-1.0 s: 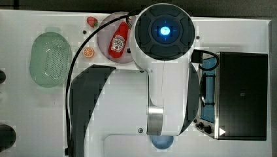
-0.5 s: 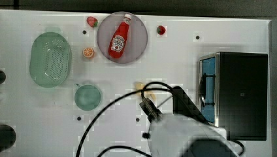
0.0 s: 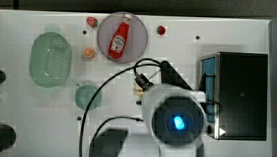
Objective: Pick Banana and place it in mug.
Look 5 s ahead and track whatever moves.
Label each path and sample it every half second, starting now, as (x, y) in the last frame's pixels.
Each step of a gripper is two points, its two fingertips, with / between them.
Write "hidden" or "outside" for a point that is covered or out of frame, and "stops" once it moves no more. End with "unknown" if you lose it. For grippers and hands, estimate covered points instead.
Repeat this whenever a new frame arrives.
gripper: (164, 105)/(145, 84) (151, 106)/(135, 96) (152, 100)/(136, 91) (151, 100)/(137, 92) (145, 97)/(138, 94) (147, 98)/(140, 94) (152, 98)/(142, 93) (139, 103)/(128, 96) (81, 116)/(72, 109) (75, 107)/(68, 100) (92, 108)/(81, 94)

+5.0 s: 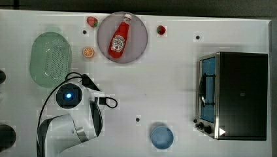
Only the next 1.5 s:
gripper: (92, 108)/(81, 93) (91, 106)/(78, 90) (113, 88)/(99, 63) (174, 98)/(159, 67)

